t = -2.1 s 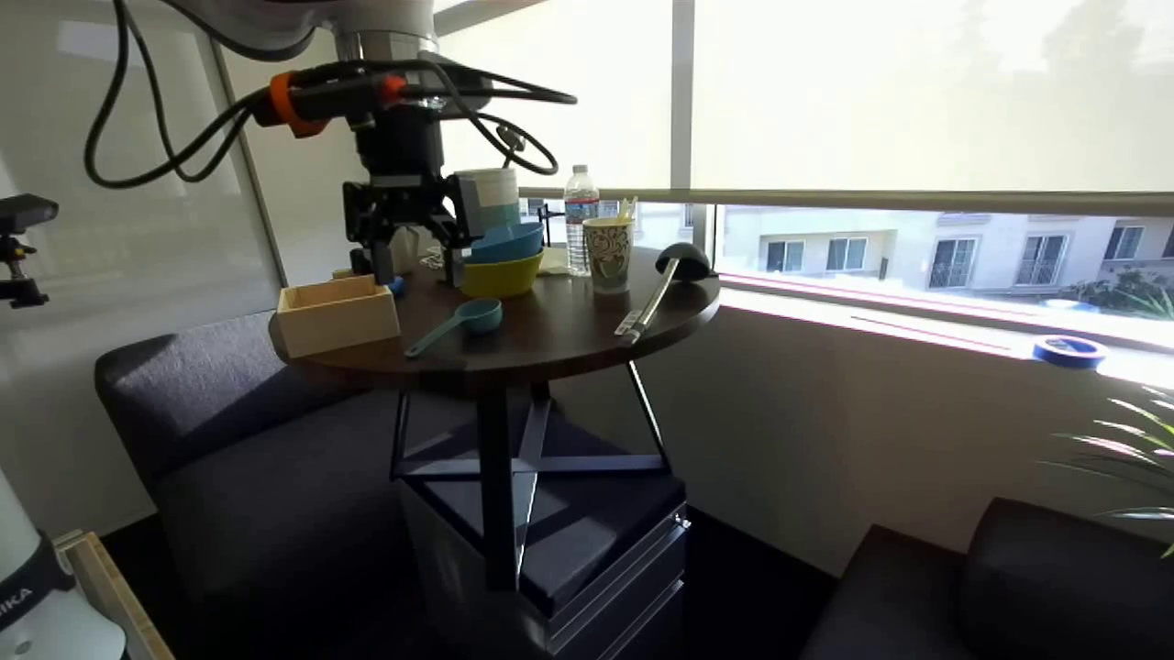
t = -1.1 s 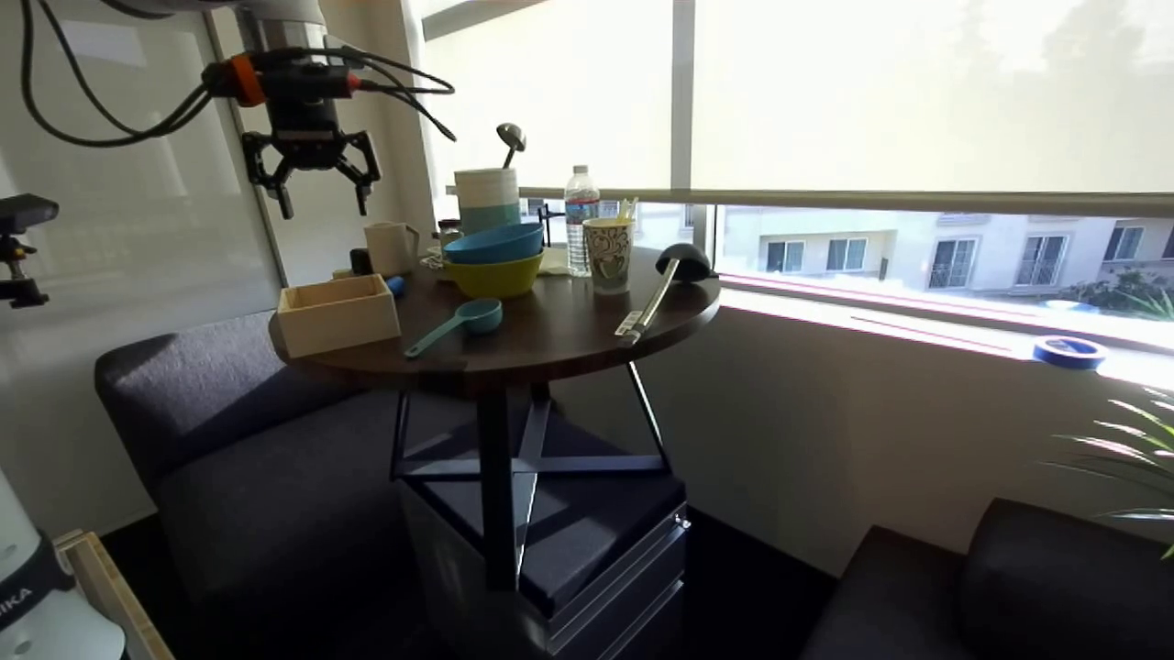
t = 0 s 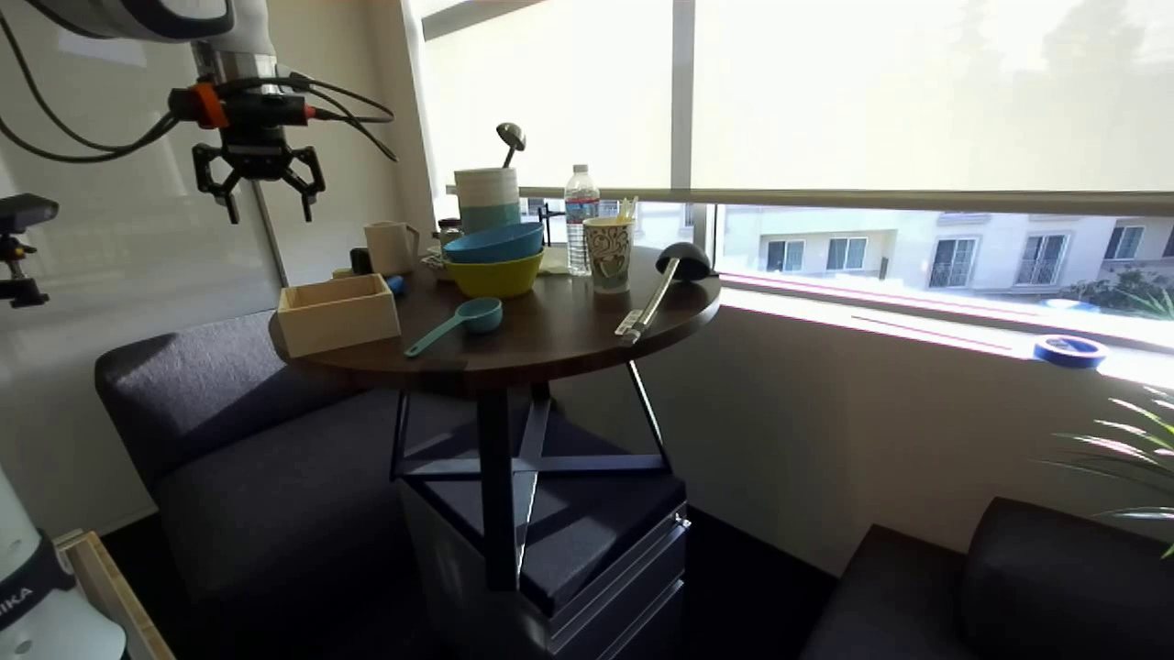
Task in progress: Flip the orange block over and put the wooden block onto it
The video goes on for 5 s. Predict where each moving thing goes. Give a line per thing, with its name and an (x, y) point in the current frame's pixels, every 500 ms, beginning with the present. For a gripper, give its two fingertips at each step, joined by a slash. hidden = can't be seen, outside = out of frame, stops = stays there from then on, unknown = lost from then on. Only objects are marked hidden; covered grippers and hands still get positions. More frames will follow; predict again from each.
gripper: (308, 219)/(241, 221) (338, 238)/(281, 242) (345, 247)/(290, 251) (362, 258)/(310, 262) (373, 277)/(323, 280) (370, 280)/(329, 282) (365, 286)/(336, 287) (358, 283)/(340, 282) (357, 267)/(339, 266) (346, 250)/(329, 248) (354, 283)/(337, 282)

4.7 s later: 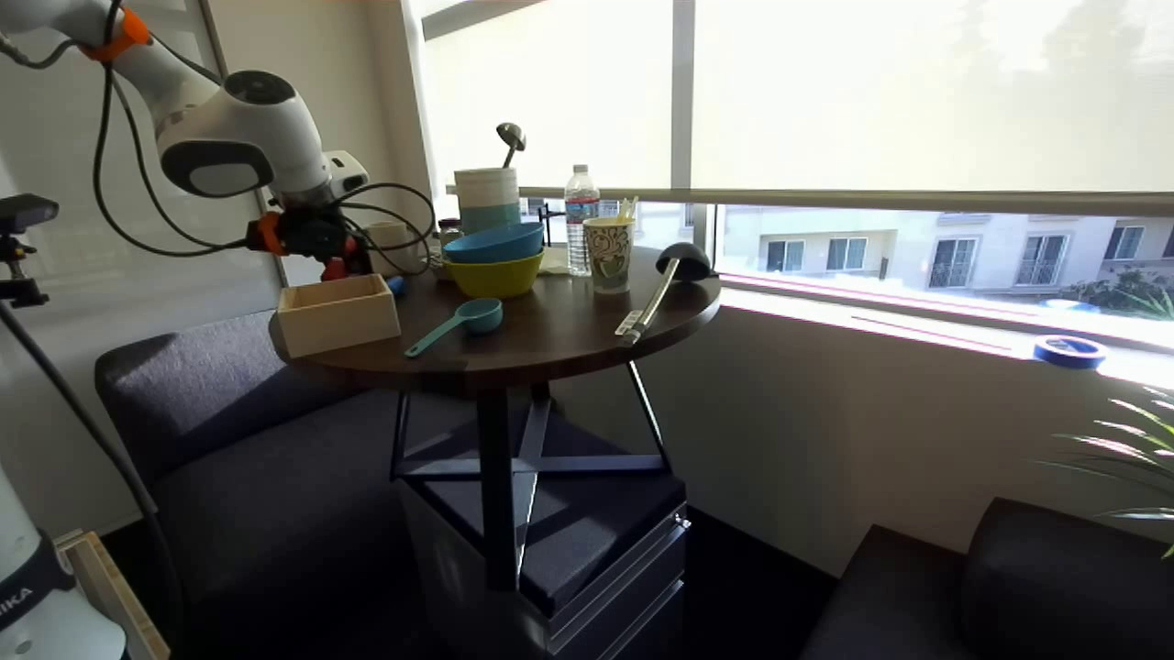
gripper: (349, 269)/(332, 268) (355, 282)/(336, 282) (363, 275)/(319, 276) (356, 284)/(304, 283) (350, 292)/(306, 291) (345, 297)/(314, 296) (353, 294)/(301, 292) (350, 296)/(299, 294) (355, 281)/(304, 280) (360, 288)/(310, 286) (359, 295)/(309, 293)

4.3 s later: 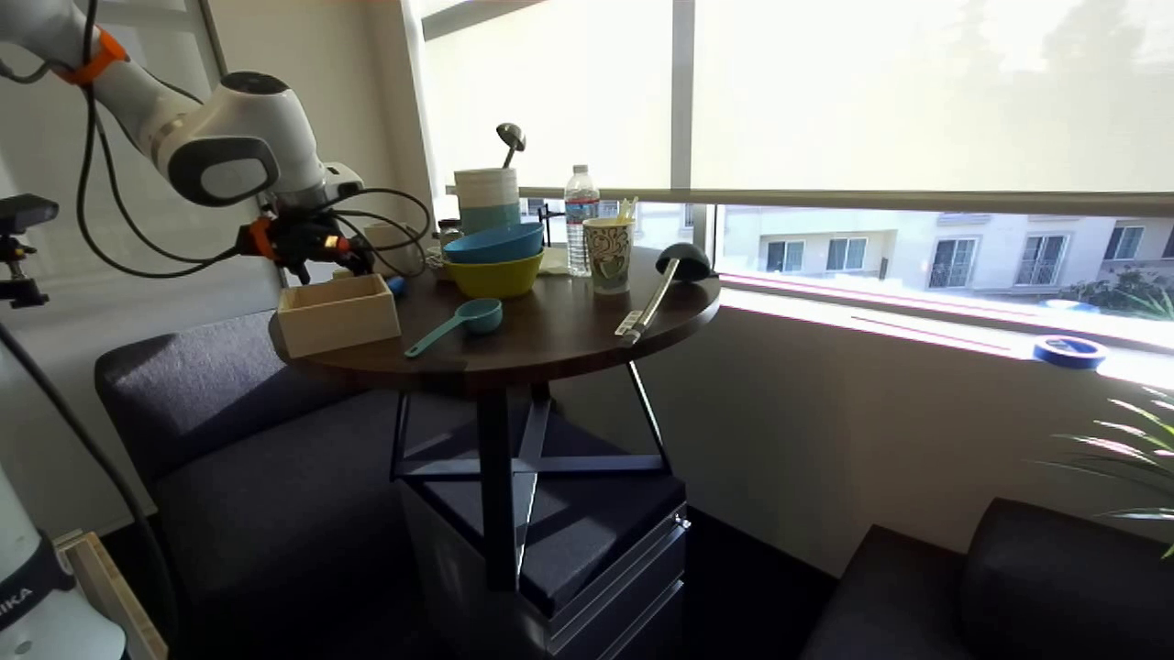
gripper: (359, 284)/(308, 282) (360, 293)/(310, 290) (358, 296)/(320, 294) (352, 297)/(333, 296) (339, 297)/(319, 295) (330, 291)/(309, 290) (317, 286)/(295, 288) (321, 289)/(297, 293) (324, 285)/(300, 290) (318, 280)/(293, 285) (318, 274)/(293, 278)

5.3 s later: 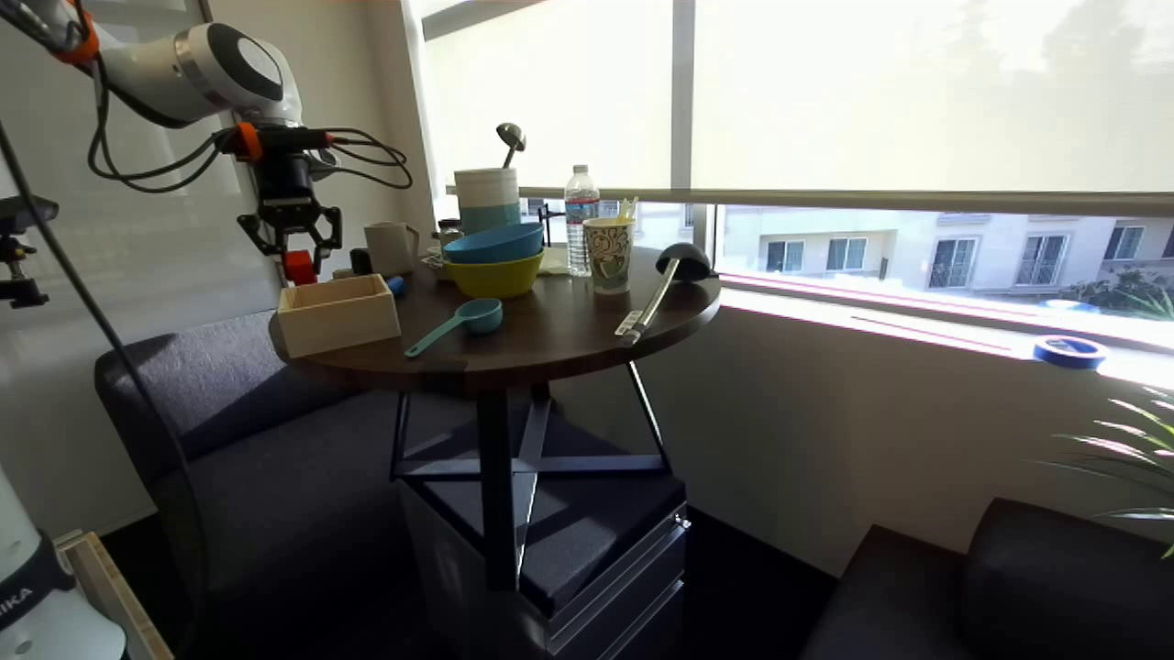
orange block: (299, 268) (296, 268) (294, 270) (293, 273) (292, 275) (290, 277) (290, 280) (284, 279) (284, 279) (289, 285) (293, 292)
gripper: (319, 273)/(294, 277) (315, 273)/(290, 277) (314, 274)/(290, 277) (314, 274)/(290, 277) (312, 284)/(287, 287) (311, 285)/(285, 288) (312, 293)/(286, 295) (305, 289)/(278, 291) (304, 289)/(278, 290) (307, 288)/(275, 290) (326, 281)/(263, 285)

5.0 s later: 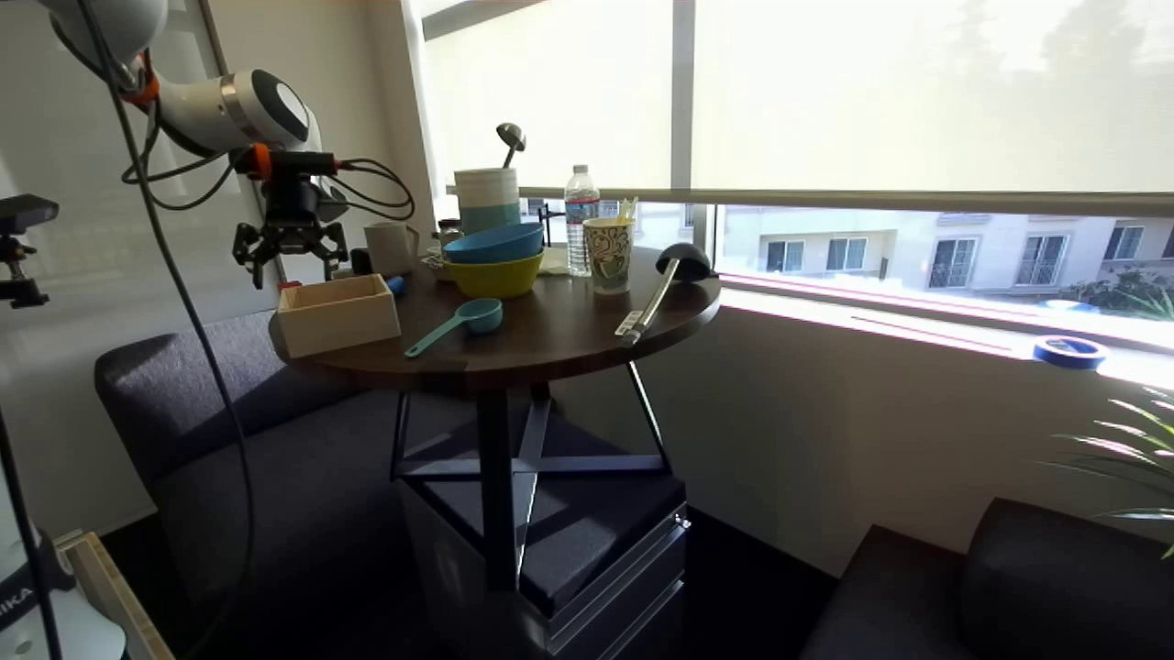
wooden block: (343, 279) (343, 279) (343, 279) (343, 279) (343, 279) (345, 278) (340, 272) (328, 263) (315, 254) (299, 256) (292, 266)
gripper: (326, 281)/(263, 285) (338, 261)/(281, 267) (344, 254)/(292, 257) (350, 255)/(301, 259) (367, 256)/(320, 261) (374, 269)/(334, 272) (365, 274)/(348, 275) (363, 267)/(346, 268) (333, 250)/(314, 253) (313, 251)/(292, 256) (305, 262)/(283, 267)

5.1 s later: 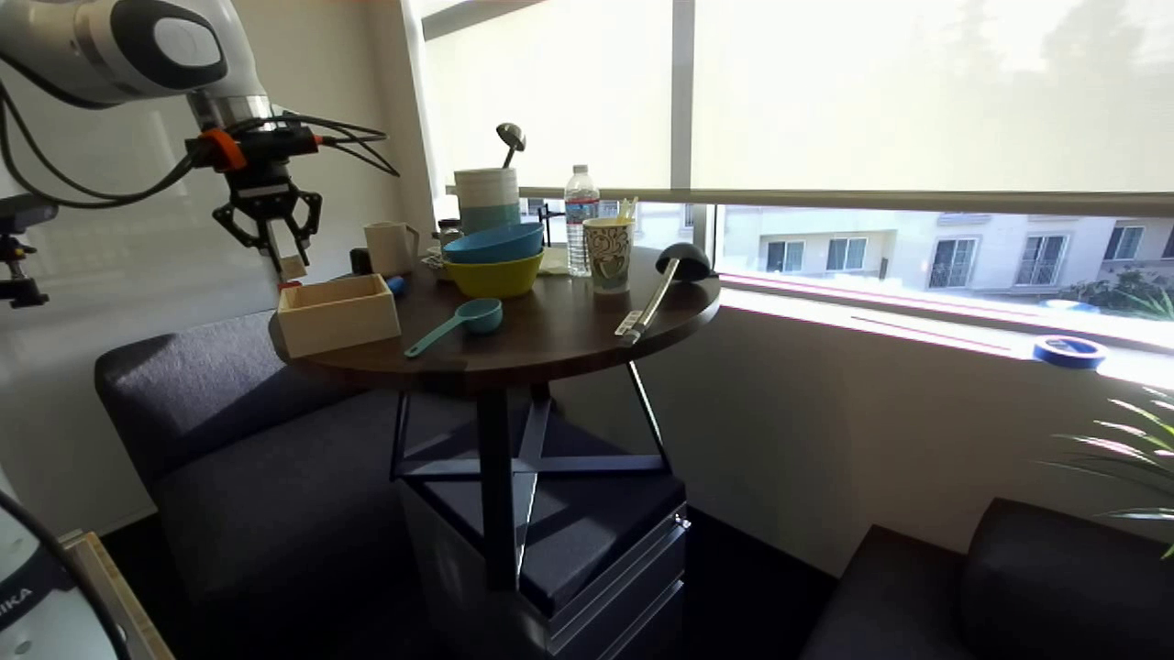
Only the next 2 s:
gripper: (305, 263)/(283, 268) (304, 267)/(282, 272) (299, 268)/(276, 272) (309, 259)/(261, 268) (306, 231)/(240, 236)

